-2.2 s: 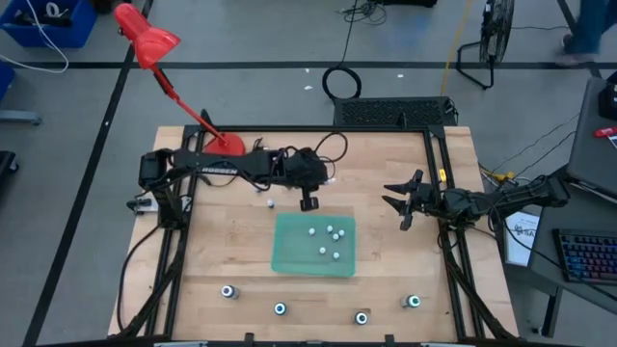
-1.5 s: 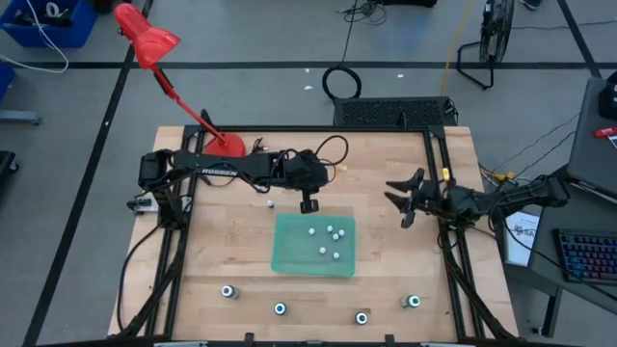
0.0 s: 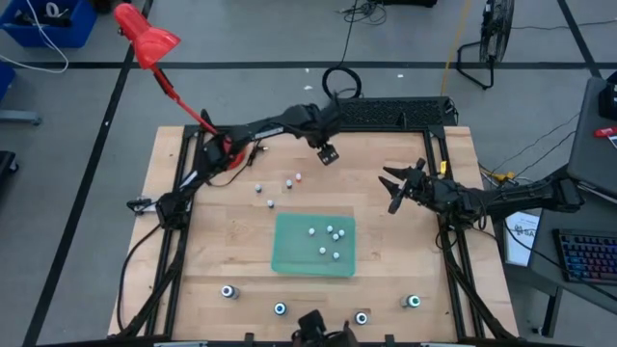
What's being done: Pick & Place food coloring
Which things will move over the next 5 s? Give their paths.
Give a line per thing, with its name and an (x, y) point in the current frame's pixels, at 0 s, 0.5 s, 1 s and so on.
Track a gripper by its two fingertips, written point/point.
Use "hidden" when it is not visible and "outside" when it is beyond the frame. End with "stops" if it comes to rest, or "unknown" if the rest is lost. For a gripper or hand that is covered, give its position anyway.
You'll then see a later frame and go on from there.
robot's left gripper: (321, 140)/(328, 152) (322, 143)/(329, 154) (323, 144)/(329, 152) (322, 143)/(329, 152) (324, 145)/(330, 152) (323, 150)/(327, 156) (336, 144)/(337, 151) (318, 153)/(315, 161) (295, 154)/(293, 163) (283, 156)/(282, 165) (280, 156)/(279, 166)
robot's right gripper: (381, 172)/(385, 165) (381, 172)/(385, 165) (381, 172)/(386, 165) (381, 171)/(386, 165) (381, 171)/(386, 165) (378, 177)/(382, 170) (373, 166)/(378, 158) (349, 137)/(353, 130) (331, 142)/(335, 137) (325, 149)/(329, 144) (290, 120)/(294, 117)

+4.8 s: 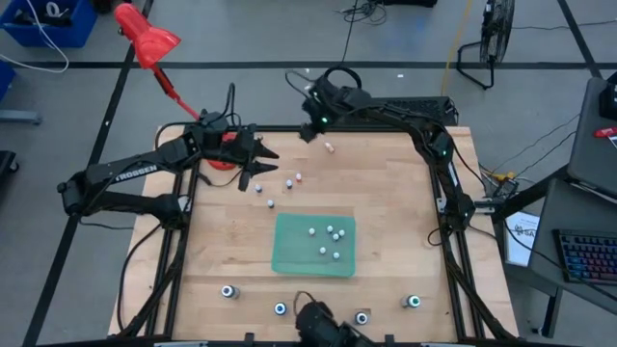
larger white-capped bottle: (361, 318) (361, 318) hidden hidden hidden hidden (362, 321) (362, 320) (360, 317) (360, 310) (365, 301)
robot's right gripper: (301, 137)/(305, 133) (314, 135)/(318, 132) (336, 136)/(337, 136) (334, 116)/(334, 116) (339, 132)/(339, 132) (320, 107)/(320, 107) (326, 136)/(326, 136) (348, 164)/(348, 164) (331, 160)/(331, 160) (323, 152)/(323, 152) (328, 147)/(328, 147)

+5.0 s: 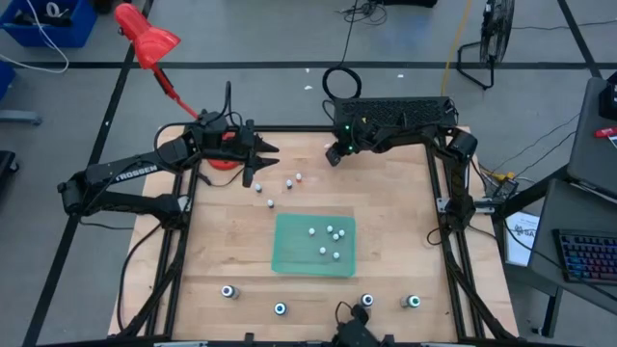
robot's right gripper: (328, 147)/(328, 147) (326, 146)/(329, 142) (332, 142)/(336, 136) (333, 143)/(336, 137) (331, 143)/(335, 137) (331, 142)/(335, 136) (331, 147)/(334, 141) stops

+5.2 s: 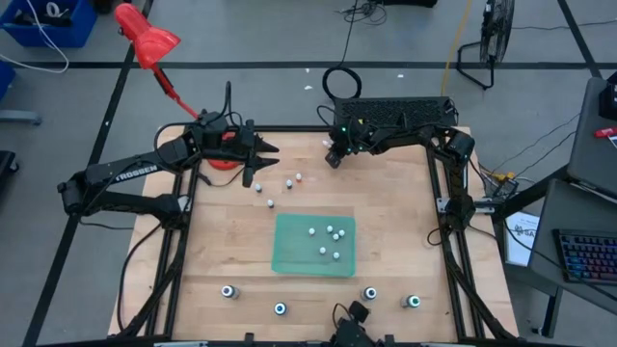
small red food coloring bottle: (328, 145) (324, 155) (322, 170) (323, 191) (322, 194) (322, 194) (322, 193) (322, 193) hidden hidden hidden
robot's left gripper: (280, 149)/(280, 159) (280, 149)/(280, 159) (285, 152)/(286, 161) (303, 171)/(302, 180) (318, 185)/(316, 194) (322, 184)/(320, 194) (323, 186)/(322, 195) (323, 187)/(322, 196) (323, 188)/(322, 194) (309, 196)/(309, 199) (291, 216)/(291, 219)
robot's right gripper: (328, 146)/(330, 144) (325, 144)/(326, 142) (325, 172)/(325, 170) (326, 195)/(327, 192) (326, 193)/(326, 190) stops

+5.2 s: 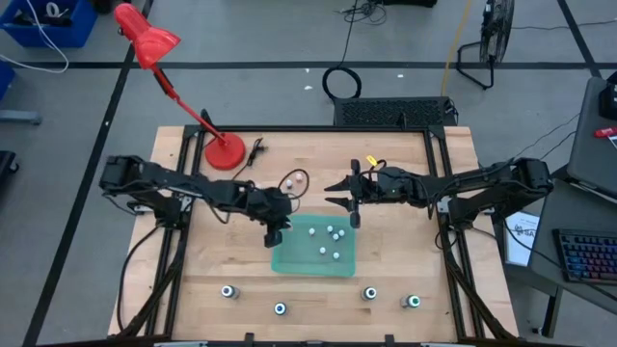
robot's left gripper: (292, 223)/(292, 226) (294, 229)/(294, 232) (290, 217)/(291, 227) (256, 187)/(260, 196) (251, 179)/(256, 187) (253, 179)/(258, 187) (255, 178)/(261, 185) (258, 181)/(263, 188) (257, 183)/(261, 188) (260, 182)/(262, 185) (283, 213)/(284, 217)
robot's right gripper: (325, 194)/(325, 187) (325, 194)/(325, 186) (325, 195)/(326, 188) (343, 187)/(344, 180) (382, 183)/(384, 176) (388, 179)/(391, 173) stops

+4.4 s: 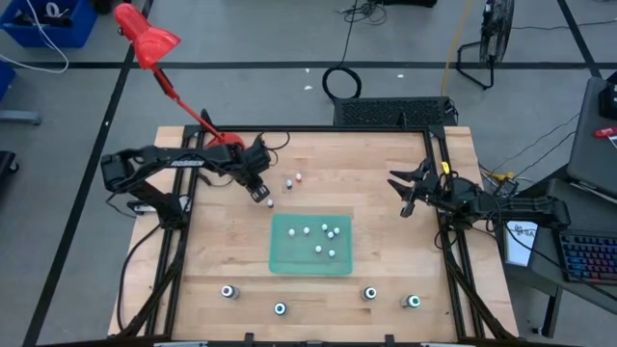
robot's left gripper: (259, 182)/(261, 185) (280, 202)/(281, 205) (288, 247)/(289, 250) (286, 248)/(286, 252) (285, 226)/(288, 237) (268, 184)/(273, 193) (267, 195)/(271, 203) (267, 198)/(272, 206) (268, 198)/(273, 205) (269, 196)/(274, 204) (273, 201)/(274, 204)

